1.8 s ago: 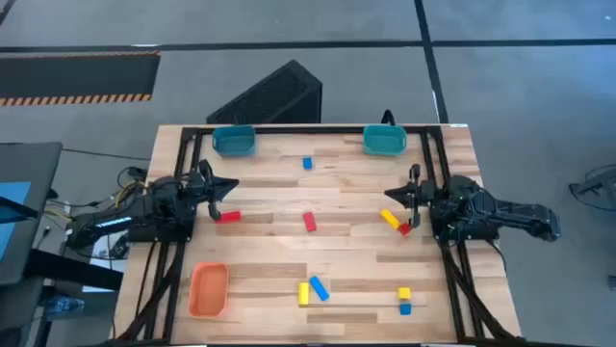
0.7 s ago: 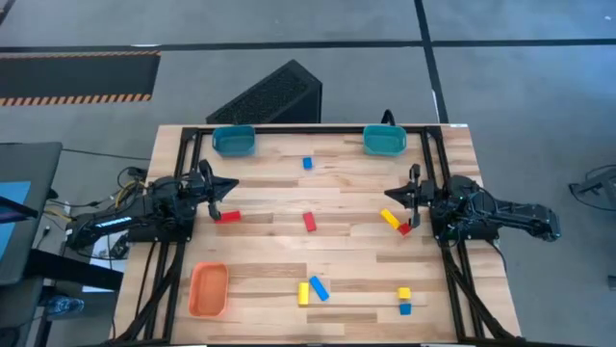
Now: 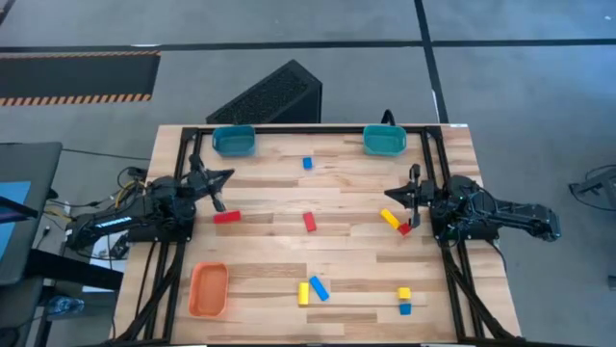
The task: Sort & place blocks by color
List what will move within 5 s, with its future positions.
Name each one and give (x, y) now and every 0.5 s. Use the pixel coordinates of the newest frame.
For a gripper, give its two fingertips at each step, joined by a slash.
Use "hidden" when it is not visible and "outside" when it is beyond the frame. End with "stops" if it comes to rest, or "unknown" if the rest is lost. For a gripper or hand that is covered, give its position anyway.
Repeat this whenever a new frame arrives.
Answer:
robot's left gripper: (234, 170)/(234, 170) (232, 167)/(232, 167) (227, 161)/(227, 161) (219, 151)/(219, 151) (233, 159)/(234, 161) (249, 142)/(252, 148) (253, 137)/(257, 145) (260, 159)/(264, 166) (274, 146)/(277, 154) (275, 137)/(279, 145) (272, 135)/(277, 141)
robot's right gripper: (384, 194)/(384, 193) (386, 183)/(386, 181) (388, 175)/(389, 174) (399, 156)/(399, 156) (408, 142)/(408, 142) (359, 137)/(360, 137) (334, 150)/(339, 147) (362, 191)/(368, 187) (377, 204)/(383, 200) (384, 222)/(394, 213) (384, 221)/(388, 216)

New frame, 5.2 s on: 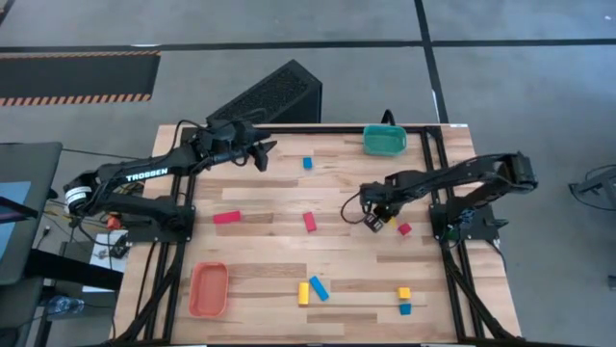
yellow rectangular block: (388, 217) hidden (341, 159) (328, 151) (305, 148) (263, 149) (239, 145) (244, 128) (247, 122) (244, 128) (240, 137)
robot's left gripper: (271, 136)/(276, 142) (304, 144)/(309, 152) (327, 148)/(331, 156) (326, 146)/(329, 154) (274, 102)/(282, 112) (238, 97)/(248, 106) (228, 104)/(239, 113) (224, 104)/(235, 113) (222, 101)/(235, 109) (221, 103)/(233, 110) (218, 104)/(231, 110)
robot's right gripper: (378, 216)/(381, 213) (349, 180)/(351, 176) (341, 159)/(344, 154) (330, 152)/(333, 147) (300, 155)/(303, 150) (259, 149)/(263, 145) (234, 139)/(237, 135) (243, 127)/(247, 124) stops

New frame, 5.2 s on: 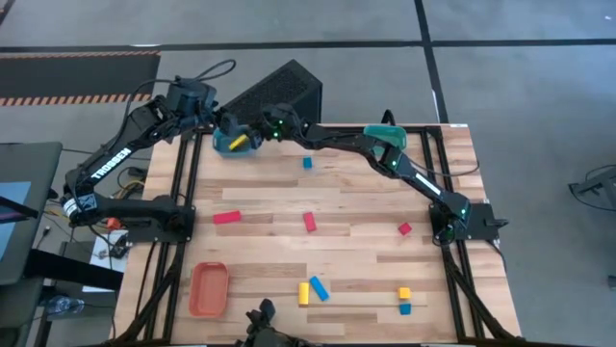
robot's left gripper: (218, 103)/(231, 110) (222, 100)/(235, 107) (248, 99)/(259, 105) (280, 106)/(287, 111) (310, 110)/(313, 114) (314, 120)/(315, 128) (306, 146)/(301, 156) (314, 196)/(307, 207) (307, 222)/(302, 235) (293, 201)/(290, 215) (281, 204)/(280, 217)
robot's right gripper: (242, 131)/(249, 125) (254, 118)/(260, 109) (300, 127)/(304, 122) (353, 131)/(357, 128) (380, 167)/(381, 166) (373, 191)/(373, 191) (383, 236)/(383, 236) (396, 279)/(402, 278) (378, 313)/(391, 310) (388, 298)/(400, 295) (393, 307)/(408, 304)

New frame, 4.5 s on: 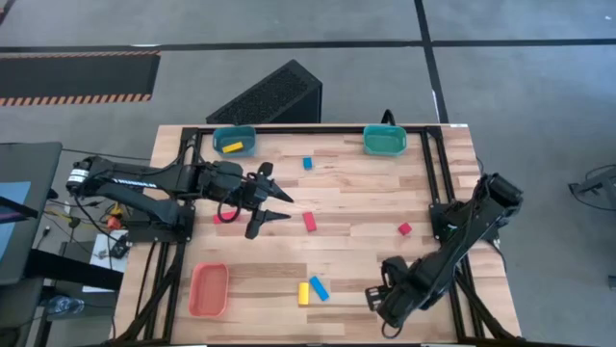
yellow cube: hidden hidden hidden hidden hidden hidden hidden hidden (284, 179) (252, 154) (244, 144)
robot's left gripper: (293, 201)/(290, 215) (281, 204)/(280, 217) (272, 204)/(272, 216) (269, 209)/(268, 221) (269, 209)/(268, 220) (267, 201)/(269, 212) (266, 184)/(269, 195) (256, 167)/(261, 176) (235, 152)/(244, 158) (217, 137)/(227, 139) (209, 142)/(219, 144)
robot's right gripper: (388, 298)/(400, 295) (393, 307)/(408, 304) (394, 297)/(412, 293) (396, 301)/(414, 296) (398, 293)/(406, 291) (376, 278)/(383, 274) (354, 253)/(360, 248) (310, 216)/(315, 213) (285, 189)/(289, 186) (246, 151)/(250, 149) (242, 143)/(246, 140)

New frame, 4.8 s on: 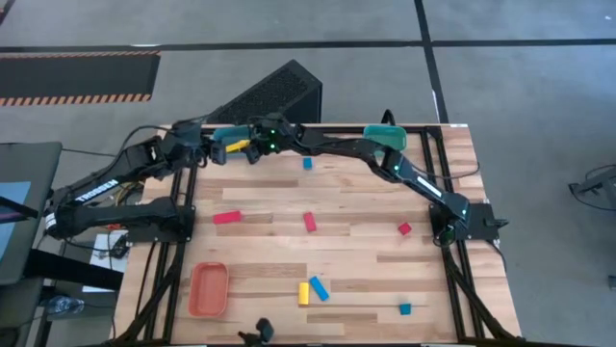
robot's left gripper: (210, 139)/(220, 141) (208, 142)/(219, 144) (212, 145)/(222, 146) (220, 151)/(230, 153) (235, 139)/(244, 142) (254, 151)/(261, 157) (260, 164)/(265, 172) (268, 169)/(273, 179) (272, 182)/(275, 193) (254, 182)/(261, 192) (253, 190)/(261, 198)
robot's right gripper: (241, 148)/(245, 145) (245, 140)/(249, 136) (244, 139)/(249, 133) (243, 146)/(249, 138) (258, 112)/(265, 103) (279, 168)/(284, 156) (294, 205)/(299, 196) (304, 256)/(309, 247) (316, 289)/(311, 274) (303, 274)/(294, 257) (313, 296)/(300, 284)

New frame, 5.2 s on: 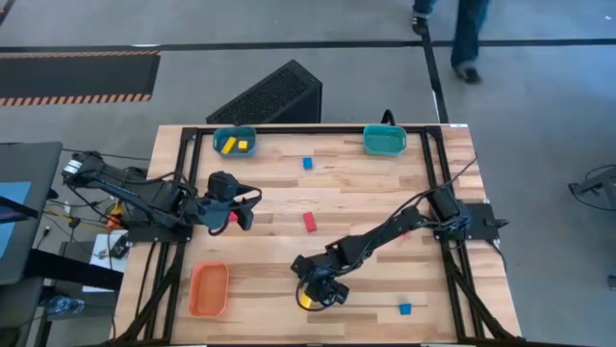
yellow rectangular block: (306, 298) (306, 301) (305, 303) (301, 305) (302, 305) (306, 305) (307, 304) (306, 304) (304, 302) (296, 296) (288, 290)
robot's left gripper: (254, 189)/(261, 197) (260, 197)/(267, 206) (263, 202)/(270, 211) (263, 204)/(269, 215) (259, 197)/(264, 209) (263, 185)/(267, 198) (257, 187)/(260, 199) (258, 187)/(262, 199) (257, 185)/(261, 197) (249, 185)/(253, 197) (240, 189)/(243, 200)
robot's right gripper: (315, 298)/(301, 287) (315, 304)/(300, 296) (314, 298)/(301, 292) (303, 293)/(294, 285) (300, 296)/(294, 282) (289, 303)/(298, 298) (313, 308)/(324, 306) (305, 307)/(316, 304) (300, 306)/(315, 303) (300, 304)/(313, 302) (299, 301)/(307, 297)

